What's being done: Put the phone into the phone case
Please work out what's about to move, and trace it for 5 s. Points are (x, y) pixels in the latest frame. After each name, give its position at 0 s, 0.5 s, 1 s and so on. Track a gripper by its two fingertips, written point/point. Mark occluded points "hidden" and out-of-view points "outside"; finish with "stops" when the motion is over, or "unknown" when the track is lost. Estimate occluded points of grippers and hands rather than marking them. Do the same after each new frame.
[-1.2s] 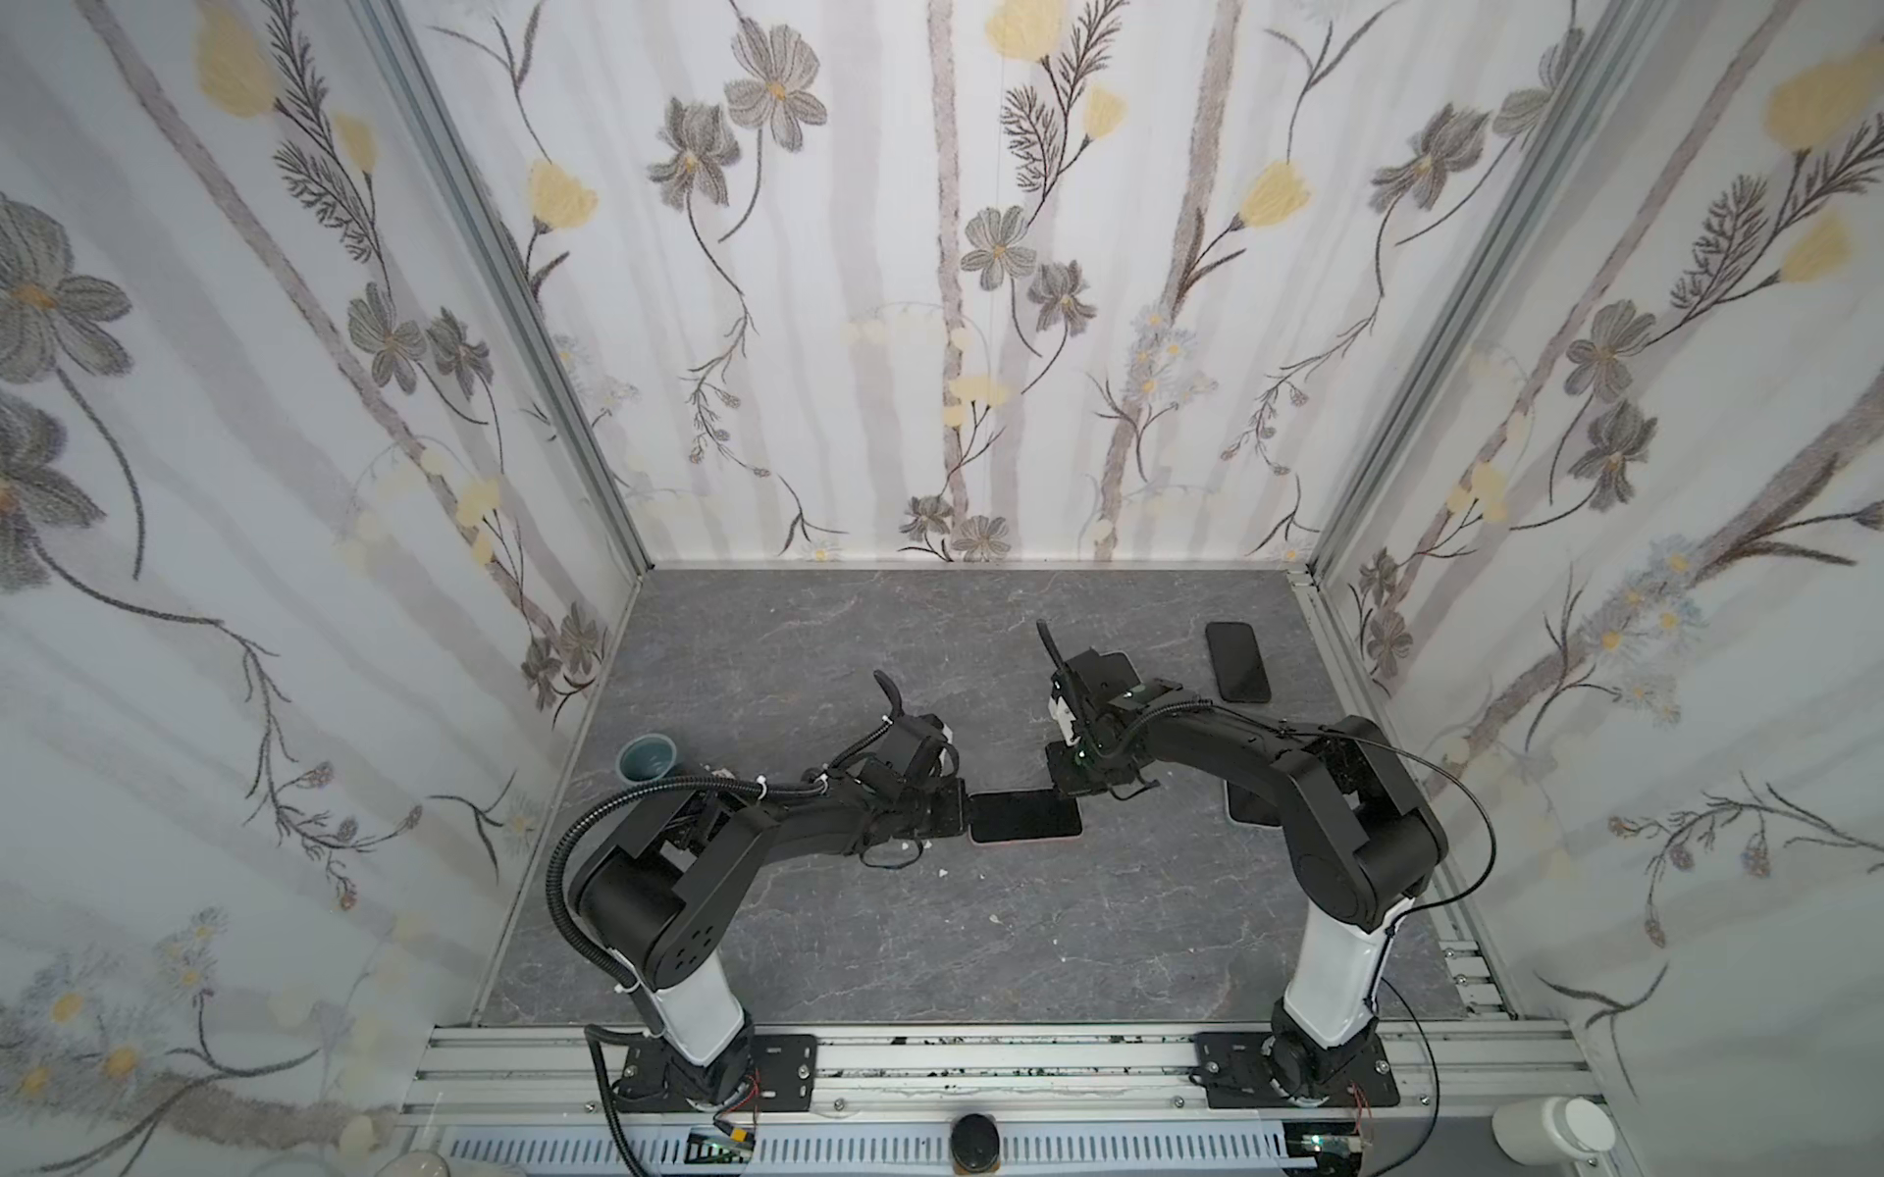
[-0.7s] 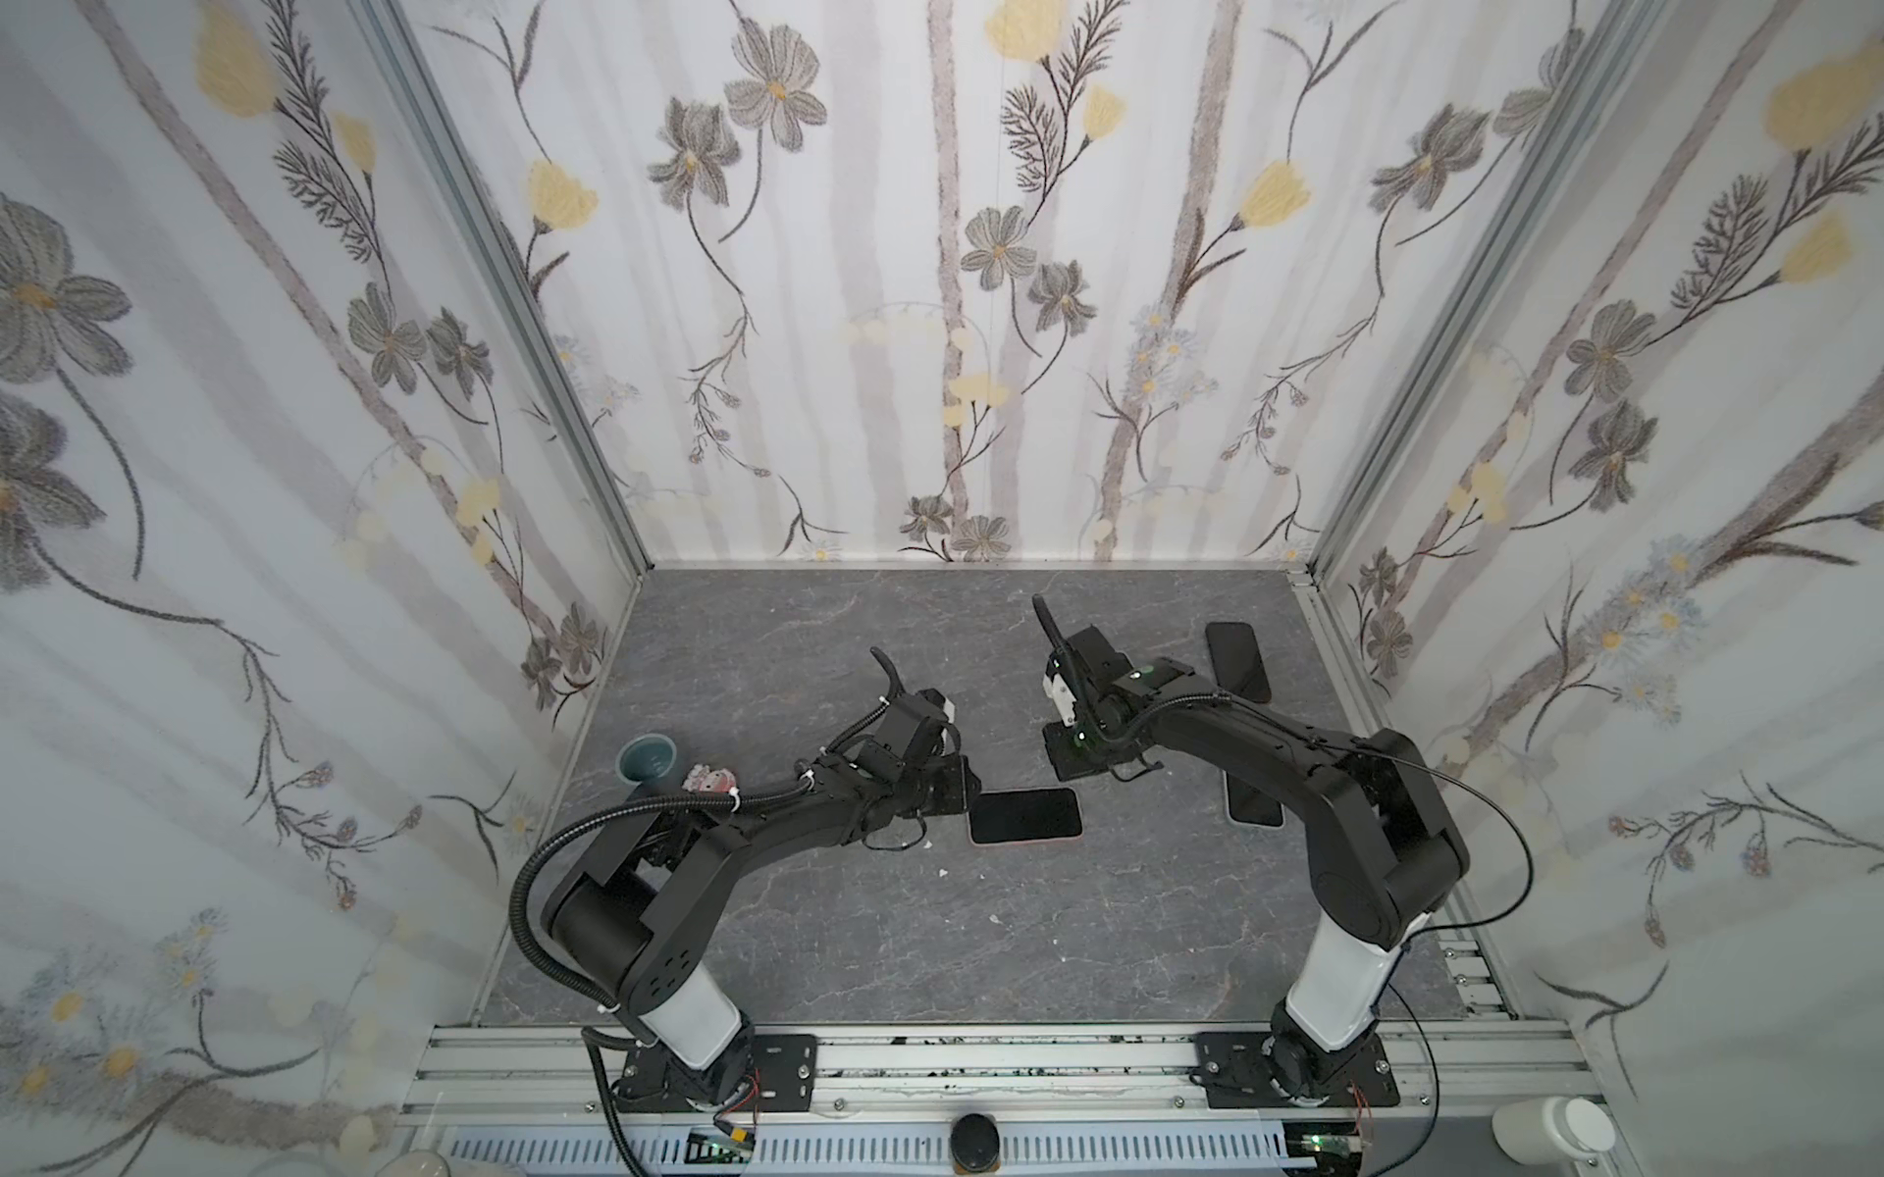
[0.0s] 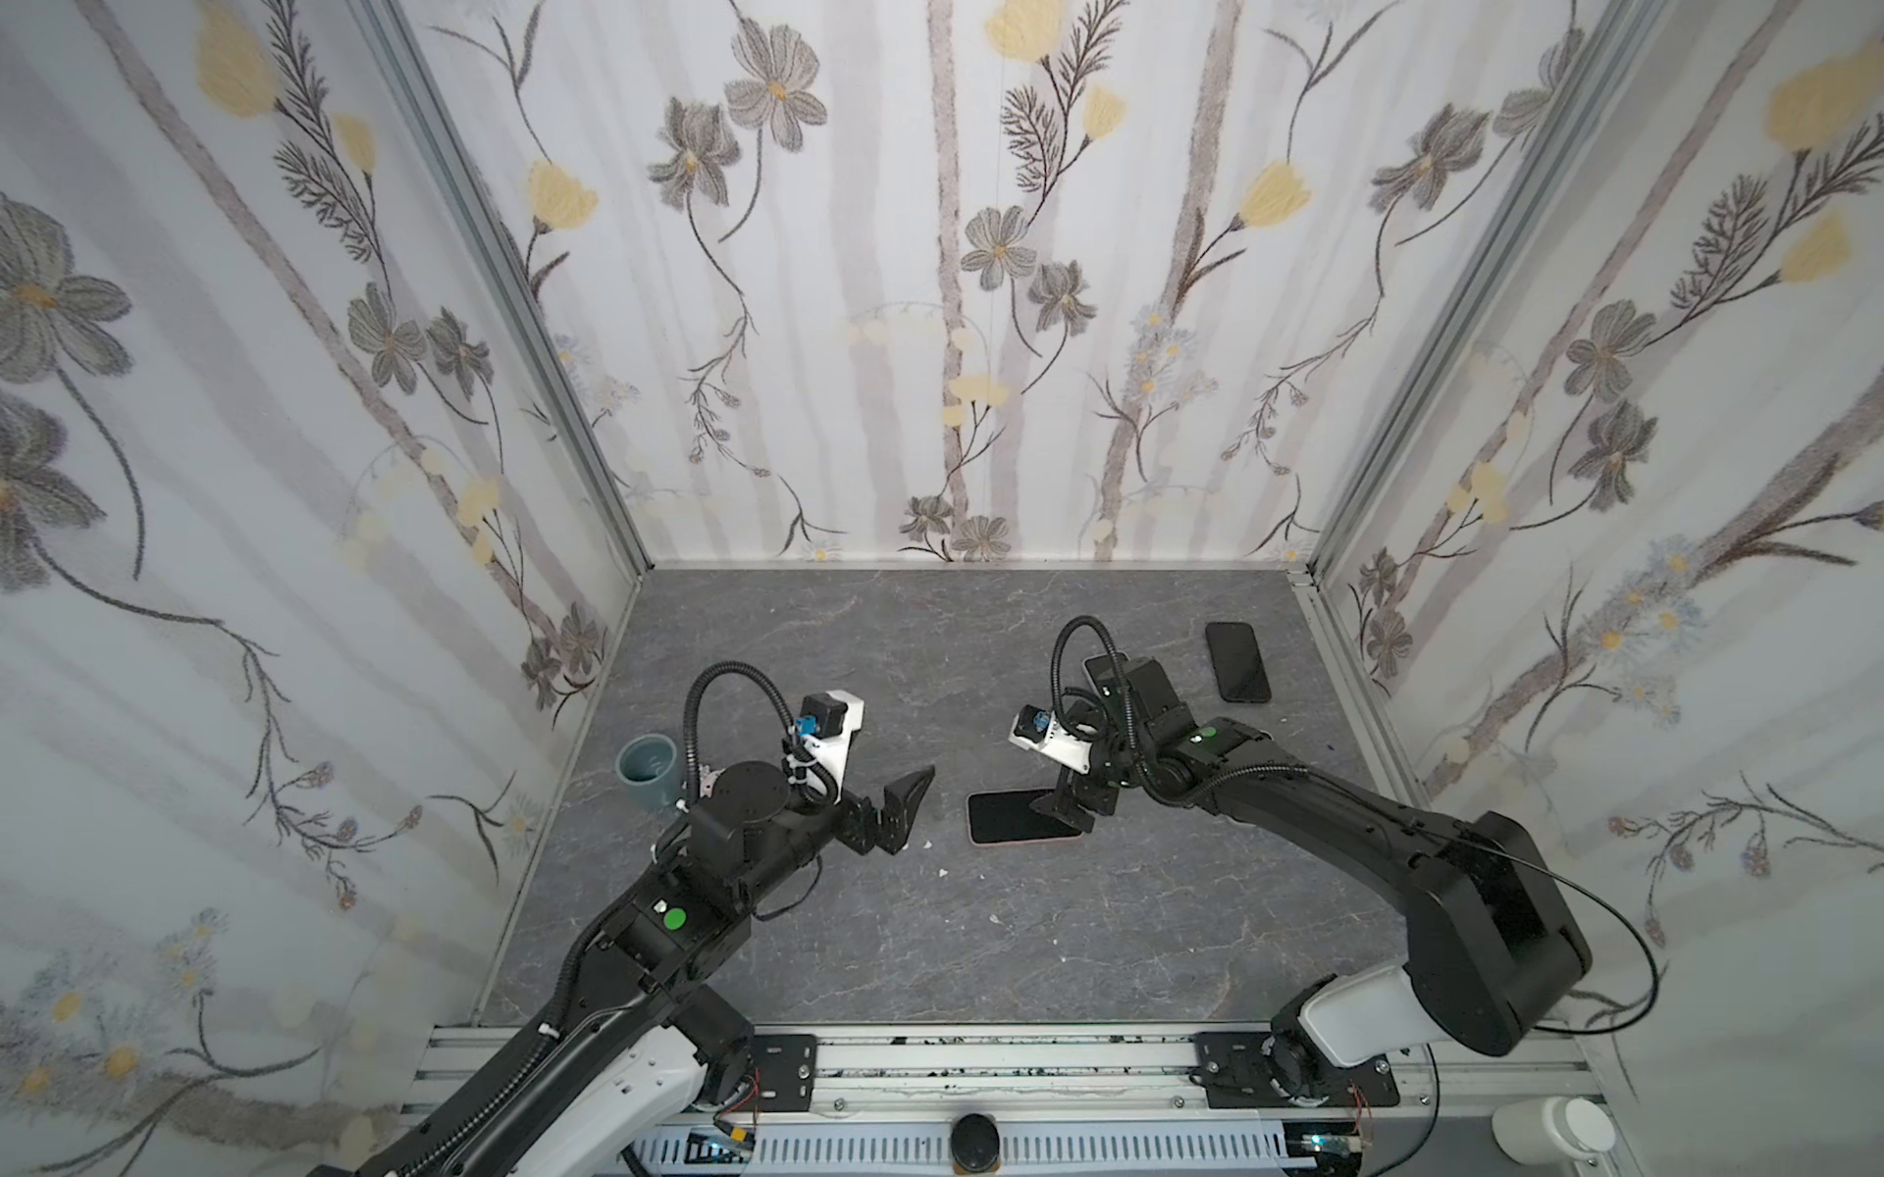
black phone in pink case: (1024, 815) (1023, 813) (1020, 810) (1005, 774) (963, 706) (954, 689) stops
robot's left gripper: (861, 732)/(932, 771) (851, 784)/(916, 833) (845, 782)/(911, 829) (831, 775)/(901, 819) (823, 771)/(895, 813) (819, 770)/(892, 811) (797, 739)/(878, 768) (765, 710)/(847, 712) (707, 734)/(784, 722) (727, 713)/(801, 710) (731, 728)/(804, 727)
robot's right gripper: (1034, 805)/(1053, 736) (1032, 853)/(1039, 788) (1022, 850)/(1026, 795) (1002, 799)/(1021, 761) (943, 708)/(978, 687) (928, 693)/(975, 673) (939, 619)/(1001, 596) (1156, 672)/(1232, 671) (1210, 748)/(1284, 750) (1191, 738)/(1260, 731) (1208, 713)/(1278, 713)

